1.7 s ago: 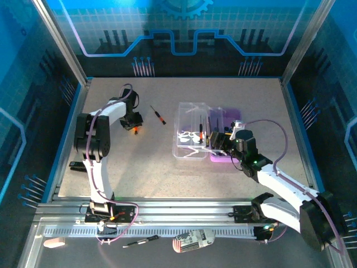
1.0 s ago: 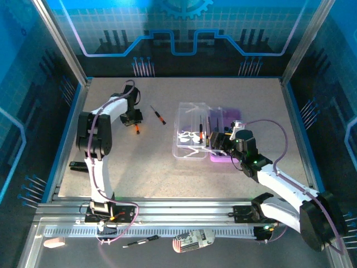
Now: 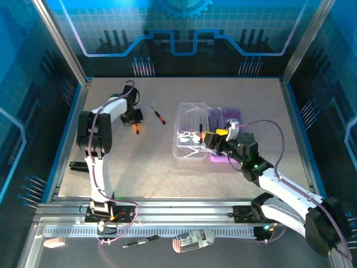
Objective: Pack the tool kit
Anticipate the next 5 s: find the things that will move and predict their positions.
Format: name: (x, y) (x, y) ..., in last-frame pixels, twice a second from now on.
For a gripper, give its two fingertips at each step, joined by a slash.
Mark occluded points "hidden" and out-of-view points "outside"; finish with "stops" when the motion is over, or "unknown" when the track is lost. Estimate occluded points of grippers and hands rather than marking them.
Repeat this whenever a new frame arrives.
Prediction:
black and orange screwdriver: (136, 122) (153, 119) (170, 117) (188, 124) (199, 130) (200, 131) (200, 129) (199, 127) (198, 127) (196, 127) (192, 128)
robot's left gripper: (136, 124)/(137, 124) (149, 120)/(150, 120) (169, 118)/(170, 117) (192, 123)/(193, 123) (199, 129)/(200, 129) (201, 132)/(202, 131) (197, 129)/(199, 129) (199, 128)/(202, 128) (197, 128)/(201, 128) (196, 127)/(204, 126) (194, 127)/(202, 126)
robot's right gripper: (206, 132)/(217, 131) (209, 131)/(220, 130) (213, 131)/(225, 130) stops

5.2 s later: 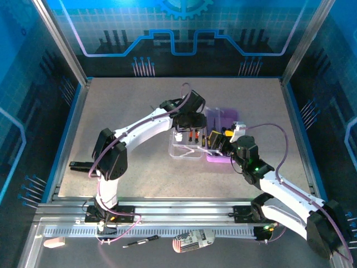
black and orange screwdriver: (158, 115) (158, 115) (158, 115) (158, 115) (157, 115) (155, 114) (152, 113) (150, 110) (167, 110) (186, 120) (194, 126)
robot's left gripper: (192, 125)/(201, 124) (188, 123)/(198, 123) (152, 107)/(161, 104) (150, 113)/(158, 111) (153, 115)/(160, 113) (153, 120)/(156, 119) (152, 122)/(153, 121) (150, 114)/(151, 113) (165, 114)/(166, 113) (188, 123)/(190, 123) (197, 131)/(199, 131)
robot's right gripper: (213, 132)/(226, 132) (213, 132)/(226, 132) (198, 139)/(209, 135) (194, 140)/(206, 134) (194, 140)/(206, 133) (194, 139)/(207, 133) (194, 139)/(207, 133) (198, 136)/(211, 132) (203, 134)/(217, 131) (217, 132)/(231, 133) (217, 132)/(231, 133)

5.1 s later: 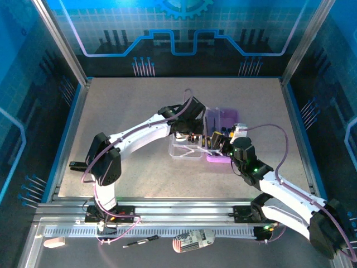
black and orange screwdriver: (190, 127) (190, 127) (190, 127) (190, 127) (190, 127) (190, 127) (190, 127) (186, 127) (179, 126) (173, 127) (173, 128)
black and orange screwdriver: (195, 127) (196, 128) (198, 130) (198, 130) (199, 131) (199, 131) (199, 131) (194, 129) (188, 128) (182, 130) (181, 131)
black and orange screwdriver: (193, 128) (193, 128) (193, 128) (193, 128) (193, 128) (193, 128) (193, 128) (188, 128) (182, 127) (176, 129) (176, 129)
purple toolbox with clear lid: (205, 132) (205, 132) (205, 132) (205, 132) (205, 132) (205, 132) (205, 132) (199, 132) (190, 131) (180, 133) (176, 133)
robot's left gripper: (197, 131)/(199, 131) (197, 131)/(200, 131) (197, 133)/(200, 133) (196, 133)/(200, 133) (168, 122)/(182, 122) (161, 143)/(169, 141) (169, 145)/(172, 145) (166, 143)/(167, 143) (153, 141)/(153, 141) (145, 138)/(145, 138) (146, 135)/(146, 135)
robot's right gripper: (217, 132)/(230, 133) (216, 132)/(230, 133) (217, 132)/(230, 133) (217, 132)/(231, 133) (218, 132)/(232, 134) (221, 132)/(234, 134) (222, 132)/(235, 134) (228, 130)/(240, 134) (234, 135)/(240, 138) (220, 139)/(226, 141) (210, 140)/(216, 142)

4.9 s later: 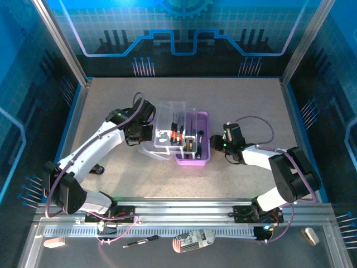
purple toolbox with clear lid: (176, 133) (179, 134) (182, 134) (186, 135) (186, 136) (186, 136) (186, 136) (186, 136) (186, 136) (185, 135) (184, 133)
robot's left gripper: (144, 136)/(144, 136) (156, 132)/(157, 132) (186, 130)/(191, 131) (194, 131)/(202, 132) (190, 122)/(201, 124) (167, 117)/(185, 119) (172, 127)/(189, 129) (173, 128)/(189, 130) (173, 129)/(189, 131) (172, 129)/(186, 129) (171, 126)/(183, 126)
robot's right gripper: (212, 141)/(218, 143) (210, 140)/(216, 142) (208, 141)/(214, 143) (208, 138)/(215, 140) (210, 136)/(217, 138) (210, 135)/(219, 138) (209, 135)/(219, 138) (209, 135)/(219, 138) (209, 135)/(220, 139) (209, 133)/(220, 137) (206, 130)/(213, 135)

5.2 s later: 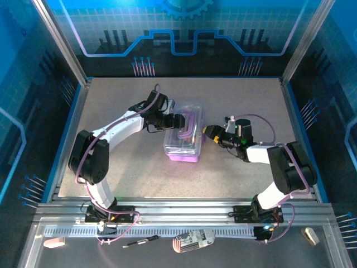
robot's right gripper: (204, 130)/(211, 136) (203, 129)/(209, 135) (199, 128)/(204, 134) (200, 126)/(205, 133) (202, 125)/(208, 132) (199, 125)/(204, 130) (199, 127)/(204, 132) (200, 126)/(205, 131) (203, 128)/(207, 132) (202, 129)/(207, 133) (206, 128)/(211, 133)

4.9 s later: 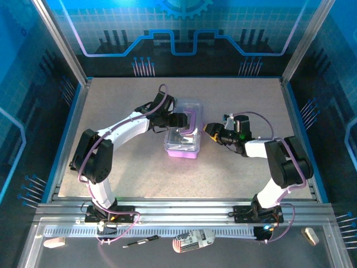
robot's left gripper: (171, 125)/(183, 124) (171, 125)/(184, 124) (171, 124)/(184, 124) (171, 123)/(183, 122) (167, 128)/(184, 126) (163, 129)/(181, 128) (143, 118)/(163, 119) (123, 121)/(145, 122) (121, 127)/(140, 129) (112, 123)/(131, 122) (114, 123)/(133, 122)
robot's right gripper: (204, 129)/(209, 133) (209, 129)/(213, 134) (203, 130)/(208, 136) (202, 130)/(207, 135) (220, 121)/(226, 127) (226, 122)/(234, 128) (238, 112)/(253, 119) (236, 124)/(254, 125) (232, 125)/(250, 123) (231, 125)/(250, 123) (228, 130)/(246, 125)

